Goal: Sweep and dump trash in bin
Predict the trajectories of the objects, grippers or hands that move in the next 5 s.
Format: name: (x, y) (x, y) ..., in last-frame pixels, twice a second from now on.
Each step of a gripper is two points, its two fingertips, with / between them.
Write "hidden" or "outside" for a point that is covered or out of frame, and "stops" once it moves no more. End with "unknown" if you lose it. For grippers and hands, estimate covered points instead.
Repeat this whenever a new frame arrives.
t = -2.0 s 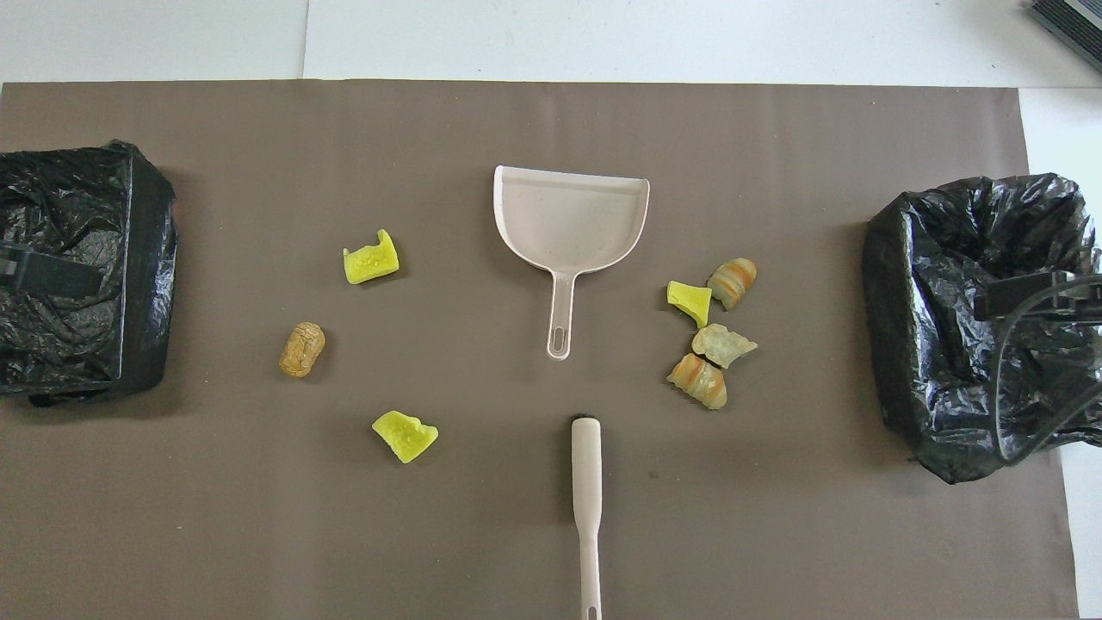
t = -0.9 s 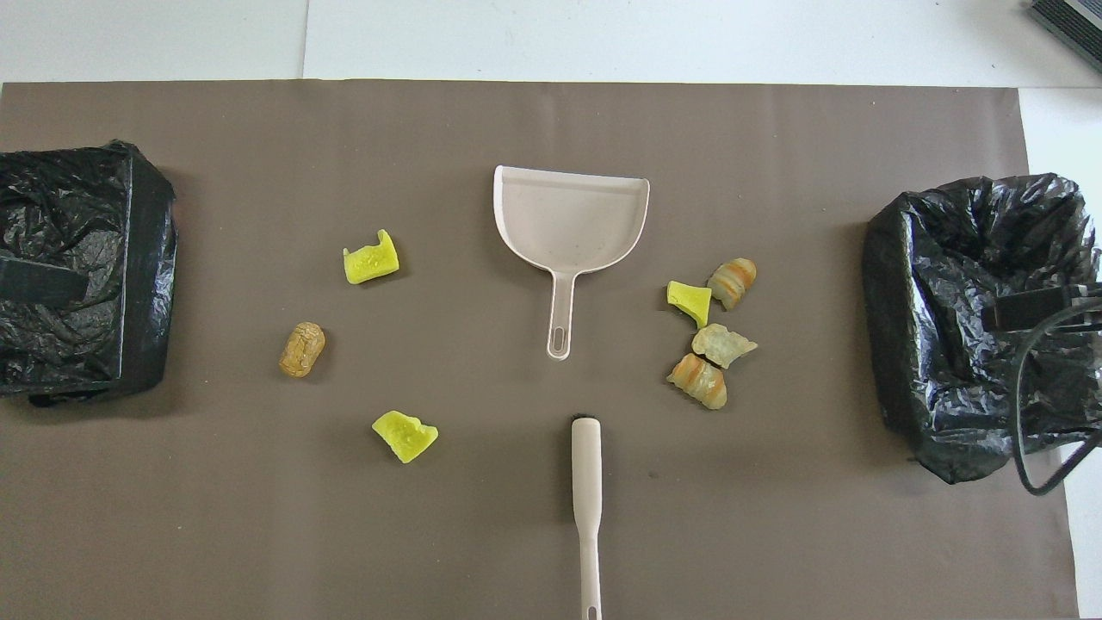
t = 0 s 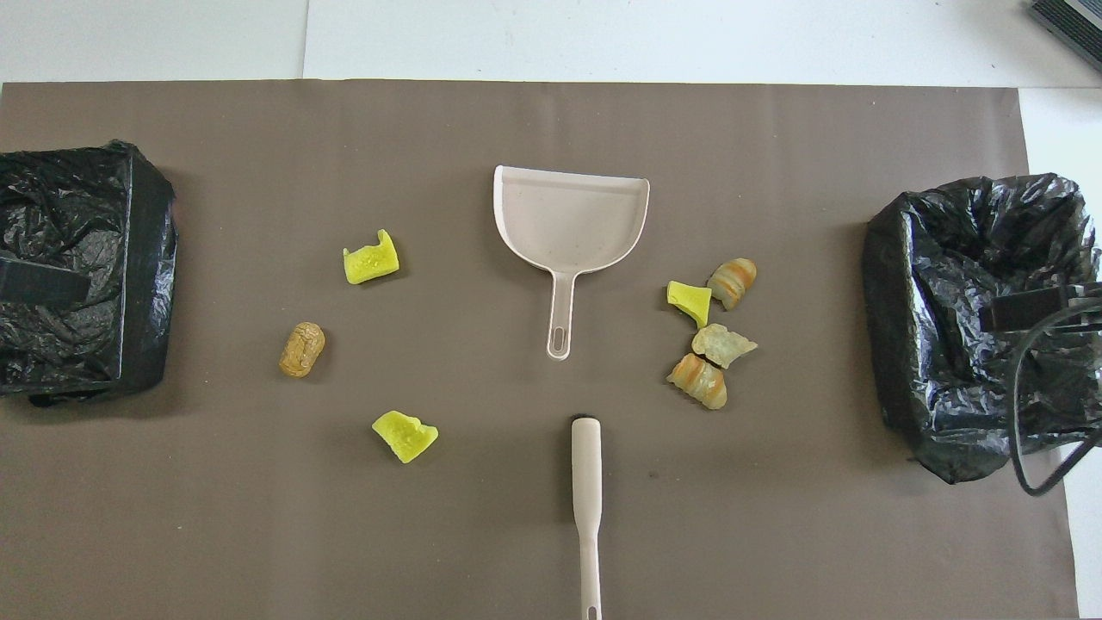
robot's left gripper: (72, 289)/outside (71, 289)/outside (73, 289)/outside (76, 289)/outside (83, 290)/outside (141, 298)/(36, 265) (368, 353)/(277, 324) (523, 443)/(442, 430) (592, 529)/(521, 527) (619, 556)/(550, 554) (616, 573)/(567, 572)
robot's right gripper: (1083, 310)/(987, 316) (1083, 310)/(986, 316) (1083, 310)/(986, 316) (1083, 310)/(986, 316) (1083, 310)/(986, 316) (1083, 310)/(986, 316) (1095, 312)/(999, 316) (1037, 313)/(948, 316) (927, 301)/(847, 300) (891, 329)/(814, 327) (886, 336)/(810, 334)

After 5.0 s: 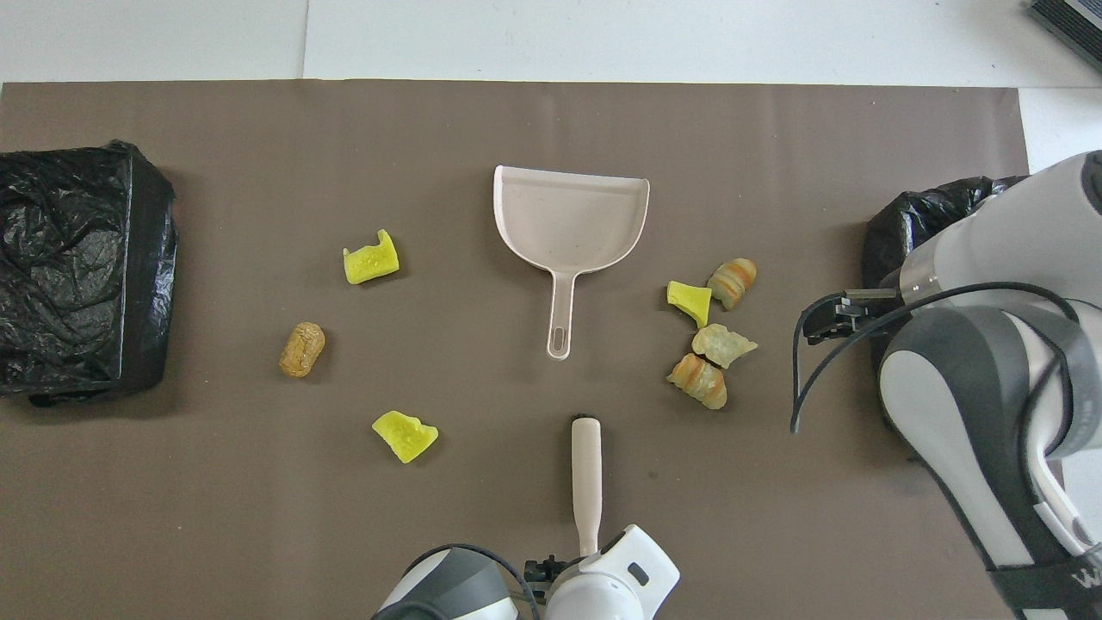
beige dustpan: (570, 238) (570, 238) (570, 238) (570, 238) (570, 238) (570, 238) (570, 238) (565, 236) (563, 229) (573, 245) (547, 305)
beige hand brush: (587, 520) (587, 520) (584, 520) (511, 484) (374, 394) (281, 382) (271, 406) (321, 401) (358, 386) (357, 402) (387, 490)
brown bread nugget: (303, 350) (303, 350) (303, 350) (303, 350) (303, 350) (303, 350) (303, 350) (337, 332) (381, 309) (393, 303) (393, 303)
robot's left gripper: (618, 573)/(565, 572) (605, 577)/(575, 576) (585, 582)/(567, 582) (508, 533)/(488, 534) (373, 437)/(353, 438) (271, 423)/(251, 429) (282, 461)/(263, 469) (354, 442)/(336, 450) (389, 423)/(372, 431) (381, 443)/(363, 451) (428, 523)/(412, 537)
robot's right gripper: (886, 336)/(811, 334) (882, 335)/(807, 334) (881, 332)/(806, 330) (788, 308)/(716, 298) (653, 305)/(589, 287) (595, 317)/(534, 303) (595, 320)/(534, 311) (583, 312)/(555, 311) (590, 304)/(570, 308) (656, 299)/(643, 316) (633, 337)/(625, 356)

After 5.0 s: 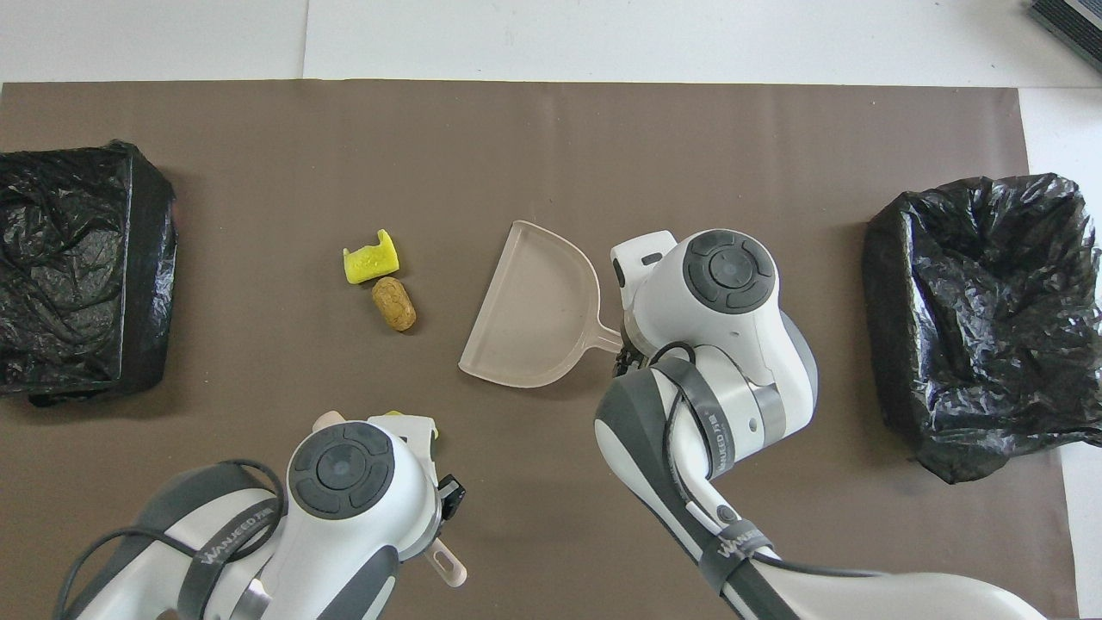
beige dustpan: (544, 310) (546, 323) (547, 343) stops
beige hand brush: (389, 498) (432, 510) (424, 442) (396, 378) (407, 375) (445, 391) (464, 391) (393, 321) (330, 272) (298, 258) (380, 309)
yellow notched sponge piece: (372, 260) (372, 260) (372, 260) (372, 260) (372, 260) (372, 260) (372, 260) (372, 260) (372, 260) (372, 260) (436, 301)
yellow sponge chunk: (405, 436) (405, 432) (405, 387) (416, 336) (438, 329) (499, 350) (540, 368) (553, 374) stops
brown bread nugget: (393, 303) (393, 303) (393, 302) (398, 298) (414, 291) (483, 284) (470, 287) (469, 286) (470, 286) (470, 286) (484, 295)
robot's left gripper: (434, 530)/(419, 545) (495, 507)/(487, 524) (466, 431)/(460, 449) (436, 398)/(423, 410) (435, 416)/(419, 421) (455, 444)/(439, 441) (474, 451)/(458, 444) (376, 369)/(359, 362) (258, 291)/(242, 284) (269, 303)/(254, 294) (352, 353)/(339, 342)
robot's right gripper: (631, 339)/(623, 358) (637, 357)/(631, 377) (637, 363)/(631, 383) (636, 368)/(630, 387) stops

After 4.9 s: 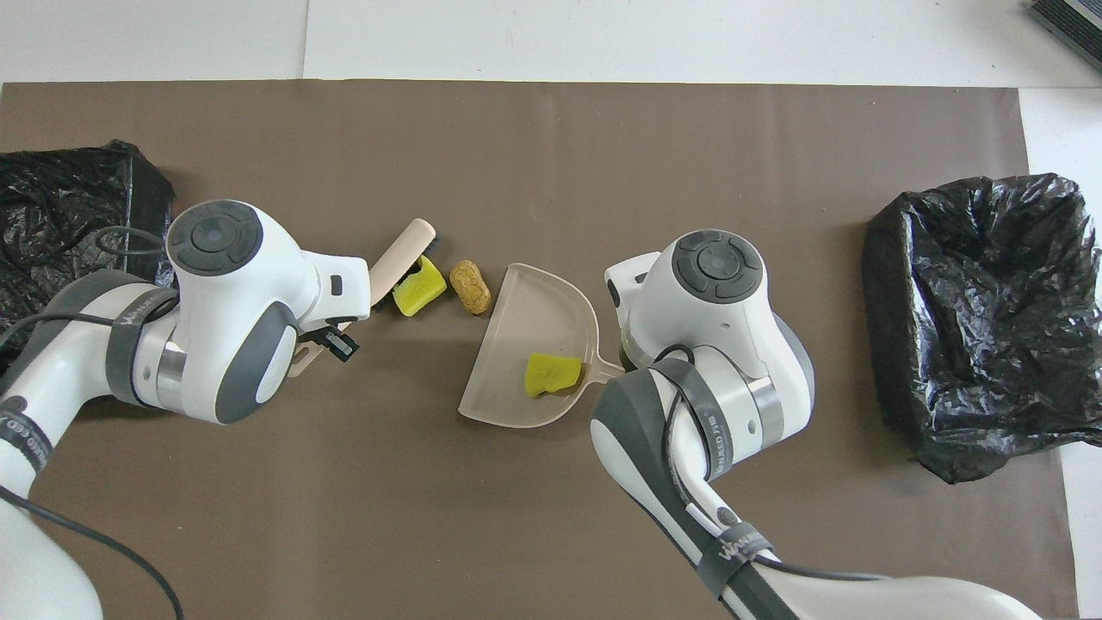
beige dustpan: (542, 348) (542, 348) (542, 348) (550, 349) (627, 328) (748, 315) (911, 307) (1055, 312) (1081, 321) (1086, 314) (1092, 303)
beige hand brush: (360, 298) (447, 348) (455, 351) (406, 351) (413, 395) (471, 467) (519, 533) (539, 563) (537, 555) stops
yellow notched sponge piece: (418, 288) (496, 347) (509, 353) (510, 352) (582, 327) (695, 313) (860, 309) (982, 328) (944, 349) stops
yellow sponge chunk: (553, 374) (554, 378) (556, 382) (561, 384) (635, 369) (749, 357) (918, 351) (1058, 362) (1040, 371) (1041, 362) (1054, 352)
brown bread nugget: (470, 286) (531, 325) (550, 337) (557, 338) (637, 316) (755, 303) (927, 295) (1049, 307) (983, 320) (961, 308) (962, 306)
robot's left gripper: (333, 340)/(320, 329) (417, 397)/(404, 384) (423, 404)/(409, 393) (384, 399)/(367, 391) (410, 440)/(391, 438) (508, 544)/(490, 545) (544, 618)/(526, 618) outside (560, 591)/(520, 594) (540, 511)/(471, 502) (428, 361)/(350, 344)
robot's right gripper: (633, 371)/(626, 391) (633, 371)/(626, 391) (633, 371)/(626, 391) (639, 373)/(631, 393) (722, 366)/(712, 387) (914, 354)/(902, 377) outside outside outside outside outside

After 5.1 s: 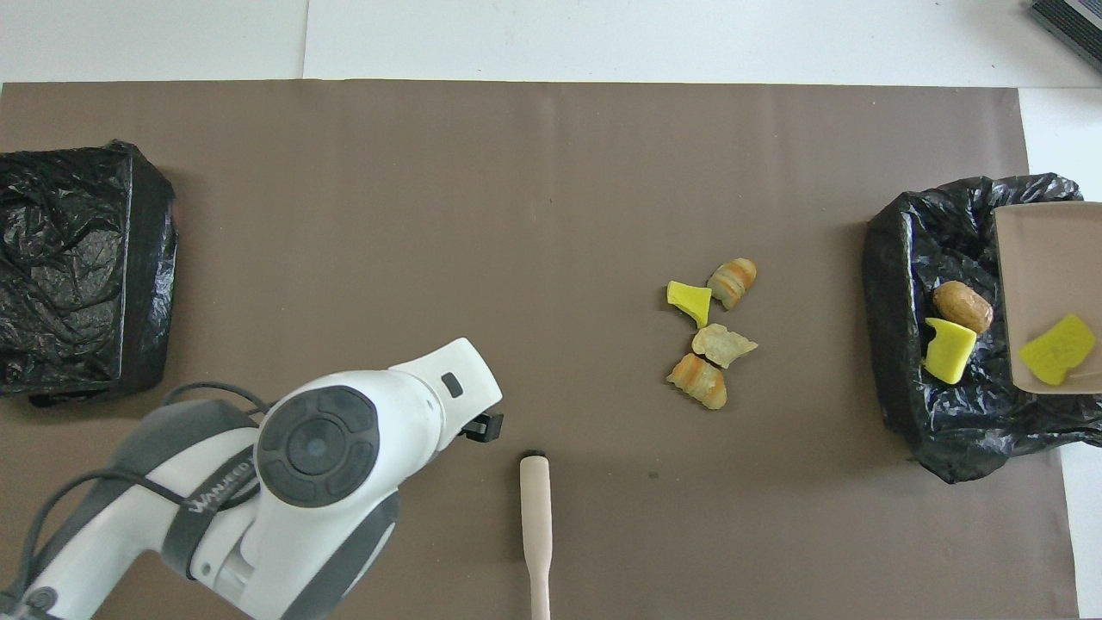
beige dustpan: (1093, 300) (1078, 294) (1015, 273) (894, 246) (668, 238) (578, 238) (529, 233) stops
yellow sponge chunk: (1057, 350) (1014, 339) hidden (1014, 339) stops
robot's left gripper: (398, 335)/(316, 315) (221, 273)/(120, 253) (154, 276)/(49, 256) (134, 271)/(27, 253) (134, 273)/(27, 255) (134, 278)/(28, 260) (132, 283)/(26, 265) (133, 283)/(26, 265) (171, 264)/(68, 242) (381, 263)/(304, 230) (510, 289)/(444, 269)
robot's right gripper: outside outside outside (929, 335)/(901, 346) (669, 320)/(644, 320) (559, 312)/(536, 310) (531, 300)/(509, 297) (539, 303)/(507, 300) (571, 345)/(514, 343) (573, 464)/(504, 466) (601, 613)/outside

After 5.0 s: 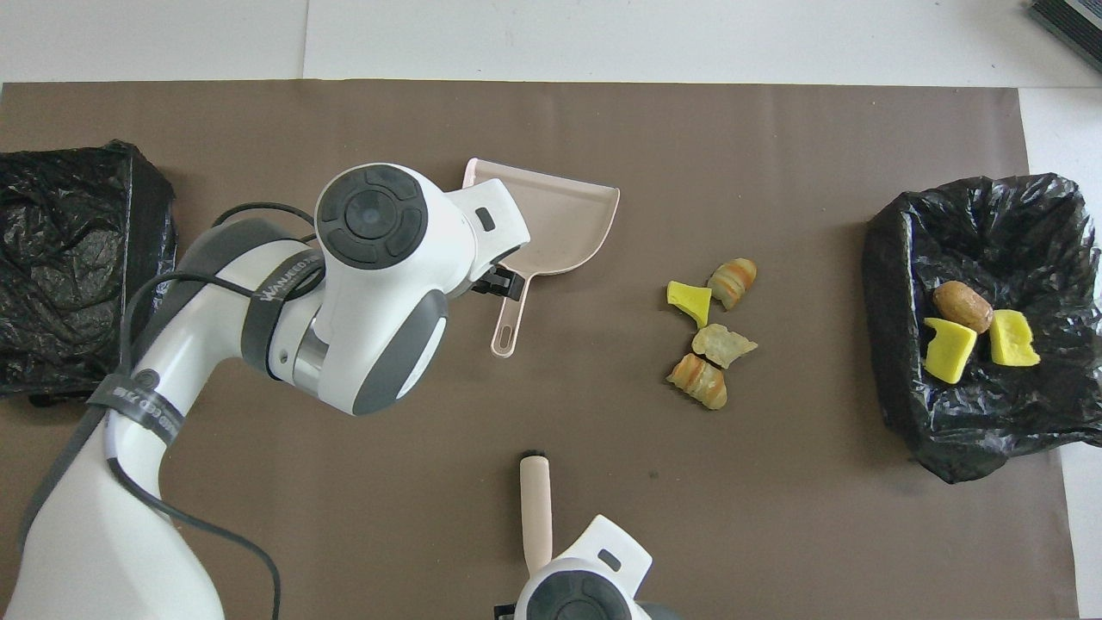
beige dustpan: (535, 232) (535, 232) (535, 232) (536, 233) (544, 235) (535, 240) (511, 274) (517, 286) (522, 296) (519, 304) (512, 326)
beige hand brush: (537, 555) (537, 555) (537, 555) (537, 555) (536, 553) (551, 536) (703, 439) (770, 366) (797, 315) (748, 313) (667, 329)
small yellow sponge wedge: (691, 301) (691, 301) (691, 301) (691, 301) (691, 301) (691, 301) (691, 301) (691, 301) (691, 301) (682, 304) (625, 318)
striped croissant piece: (732, 282) (732, 282) (732, 282) (732, 282) (732, 282) (732, 282) (732, 282) (732, 282) (732, 282) (715, 285) (656, 289)
robot's left gripper: (503, 286)/(436, 265) (532, 316)/(471, 299) (539, 331)/(489, 316) (524, 332)/(502, 325) (500, 326)/(479, 316) (452, 319)/(439, 300) (401, 313)/(396, 292) (418, 335)/(413, 305) (432, 337)/(426, 313) (429, 335)/(424, 313) (408, 347)/(407, 324)
robot's right gripper: (600, 606)/(532, 615) outside outside outside outside (604, 583)/(583, 582) (723, 502)/(702, 501) (817, 404)/(798, 407) (831, 352)/(813, 359) (786, 360)/(770, 367) (678, 385)/(661, 388)

